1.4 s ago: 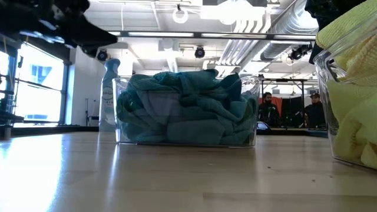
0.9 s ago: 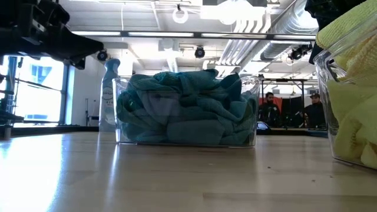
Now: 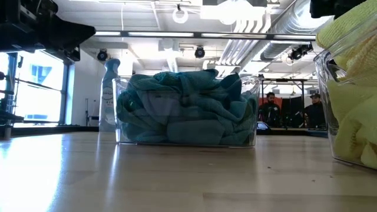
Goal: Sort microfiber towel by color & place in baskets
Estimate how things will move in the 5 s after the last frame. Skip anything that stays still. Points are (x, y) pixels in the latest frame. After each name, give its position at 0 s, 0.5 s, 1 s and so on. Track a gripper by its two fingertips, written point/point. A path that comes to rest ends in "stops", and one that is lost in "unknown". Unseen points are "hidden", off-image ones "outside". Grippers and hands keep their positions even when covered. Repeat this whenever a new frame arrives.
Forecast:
robot's left gripper: (103, 31)/(103, 31) (106, 49)/(106, 49) stops
robot's right gripper: (327, 71)/(327, 71) (338, 70)/(338, 70) (336, 80)/(336, 80) (311, 60)/(311, 60) (305, 40)/(305, 40) (305, 38)/(305, 38) (301, 39)/(301, 39) (301, 48)/(301, 48) stops

